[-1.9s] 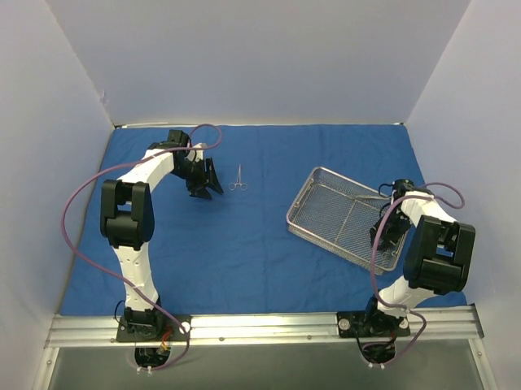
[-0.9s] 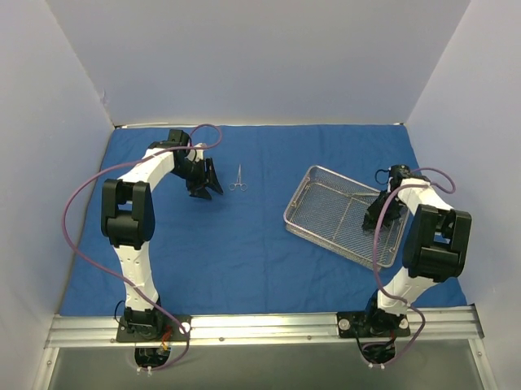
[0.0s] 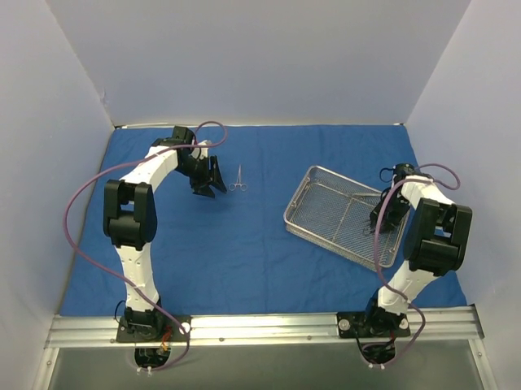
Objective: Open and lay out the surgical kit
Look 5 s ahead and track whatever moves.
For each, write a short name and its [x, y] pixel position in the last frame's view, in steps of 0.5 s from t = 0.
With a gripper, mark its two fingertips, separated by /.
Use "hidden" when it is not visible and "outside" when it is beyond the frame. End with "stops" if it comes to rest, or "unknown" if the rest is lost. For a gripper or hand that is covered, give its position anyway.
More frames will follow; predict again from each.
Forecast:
ring-handled steel forceps: [375, 228] [375, 228] [369, 226] [368, 226] [367, 226] [366, 227] [364, 229] [362, 226] [358, 226] stops
left gripper: [215, 197]/[226, 193] [214, 196]/[226, 191] [216, 193]/[228, 188] [228, 187]/[240, 182] [231, 184]/[242, 180] [232, 183]/[243, 178] [232, 184]/[243, 179] [233, 188]/[244, 182] [239, 187]/[250, 182] stops
right gripper: [370, 225]/[380, 232] [376, 227]/[382, 232] [369, 222]/[374, 224] [360, 224]/[367, 229] [357, 234]/[363, 238] [360, 237]/[366, 241] [361, 240]/[366, 242] [362, 232]/[366, 234] [359, 223]/[365, 227] [357, 217]/[364, 222] [358, 218]/[361, 220]

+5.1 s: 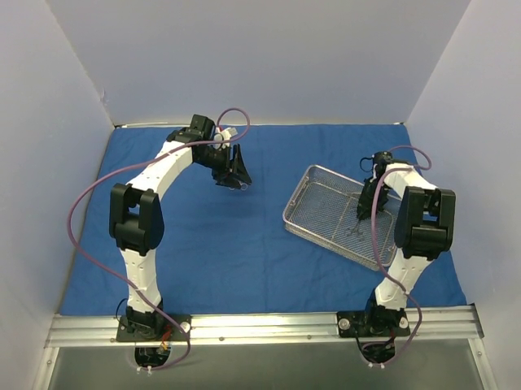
ring-handled steel forceps: [356, 227] [353, 198] [307, 185] [305, 185] [302, 185] [300, 185] [261, 172] [233, 173] [216, 177] stops
left gripper: [241, 188]/[252, 184] [248, 185]/[259, 180] [279, 187]/[290, 185] [281, 190]/[292, 188] [287, 192]/[294, 190] [290, 193]/[292, 191] [254, 184]/[257, 182] [227, 184]/[230, 183] [211, 187]/[213, 185] stops
right gripper: [358, 219]/[361, 219] [353, 185]/[357, 186] [305, 168]/[308, 171] [301, 170]/[304, 171] [298, 168]/[302, 171] [296, 169]/[300, 171] [317, 160]/[337, 169] [333, 174]/[354, 183] [331, 184]/[352, 193] stops

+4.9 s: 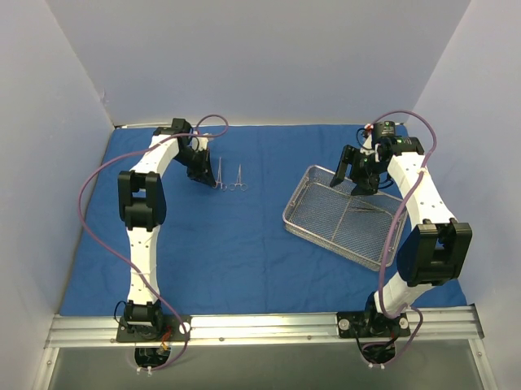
left gripper: [214, 187]/[217, 185] [214, 185]/[217, 184] [209, 188]/[212, 186] [208, 190]/[213, 187] [200, 188]/[211, 185] [202, 179]/[214, 177] [209, 190]/[220, 187] [209, 188]/[221, 186] [211, 185]/[222, 183] [213, 187]/[224, 184] [218, 197]/[228, 193]
right gripper: [330, 186]/[351, 195] [330, 187]/[350, 196] [329, 187]/[350, 196] [329, 187]/[350, 197] [336, 186]/[356, 197] [356, 186]/[374, 200] [360, 188]/[373, 201] [363, 191]/[372, 199] [365, 189]/[372, 197] [371, 185]/[377, 193] [370, 182]/[374, 187]

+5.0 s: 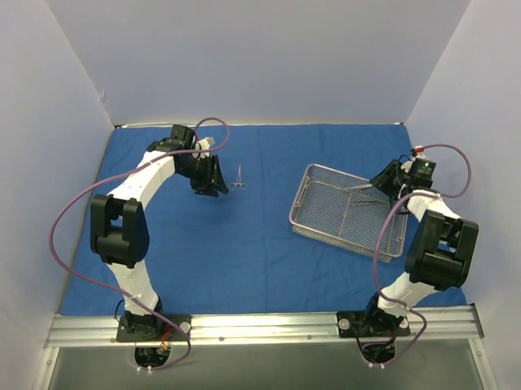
flat steel tweezers: [360, 187] [360, 186] [360, 185] [360, 184] [338, 180] [315, 175] [280, 185] [274, 186] [268, 188] [263, 193] [259, 195]
left gripper: [218, 197]/[229, 193] [218, 196]/[228, 193] [218, 196]/[228, 193] [218, 196]/[228, 193] [227, 192]/[236, 187] [237, 188]/[244, 182] [255, 186]/[262, 181] [263, 194]/[269, 191] [267, 201]/[271, 199] [262, 207]/[265, 205] [258, 210]/[260, 207]
right gripper: [370, 181]/[374, 185] [370, 180]/[373, 184] [370, 180]/[373, 183] [370, 179]/[372, 181] [347, 173]/[349, 176] [321, 167]/[323, 170] [288, 171]/[290, 174] [282, 171]/[284, 174] [276, 174]/[279, 177] [270, 182]/[272, 185] [264, 188]/[266, 192]

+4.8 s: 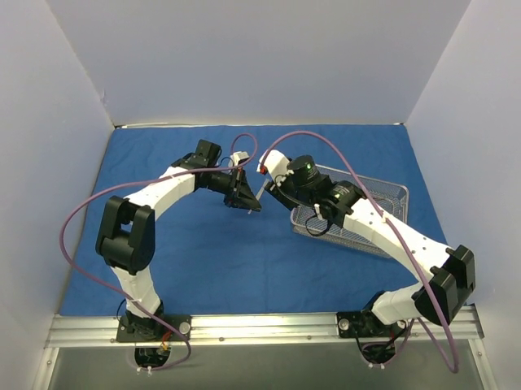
flat steel tweezers: [259, 196] [258, 195] [258, 194] [256, 195] hidden [250, 204] stops
left gripper: [259, 211]/[261, 209] [255, 207]/[258, 204] [253, 204]/[256, 201] [255, 206]/[260, 203] [263, 213]/[268, 201] [250, 188]/[260, 176] [246, 196]/[257, 189] [241, 204]/[254, 202] [241, 206]/[253, 207] [245, 209]/[250, 209] [246, 210]/[249, 210]
right gripper: [265, 187]/[268, 190] [260, 191]/[263, 195] [257, 193]/[260, 197] [253, 194]/[256, 198] [253, 193]/[257, 198] [271, 194]/[276, 200] [293, 186]/[298, 194] [316, 178]/[319, 187] [326, 175]/[329, 186] [326, 179]/[329, 188] [326, 181]/[329, 190]

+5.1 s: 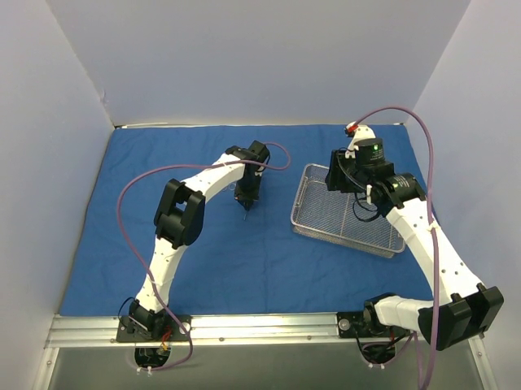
flat steel tweezers: [247, 205] [229, 180] [208, 172] [201, 174] stops
left gripper: [246, 210]/[248, 210] [227, 184]/[230, 184] [206, 171]/[209, 171] [201, 177]/[204, 177] [201, 181]/[204, 181] [199, 182]/[206, 182] [200, 179]/[217, 178] [213, 191]/[231, 191] [211, 192]/[229, 191] [211, 191]/[230, 191] [212, 187]/[231, 187]
right gripper: [326, 181]/[329, 190] [325, 183]/[327, 192] [328, 180]/[330, 188] [332, 178]/[334, 184] [333, 176]/[335, 184] [338, 179]/[341, 186] [366, 189]/[379, 199] [368, 194]/[386, 205] [367, 194]/[384, 205] [362, 196]/[375, 205] [363, 197]/[370, 203]

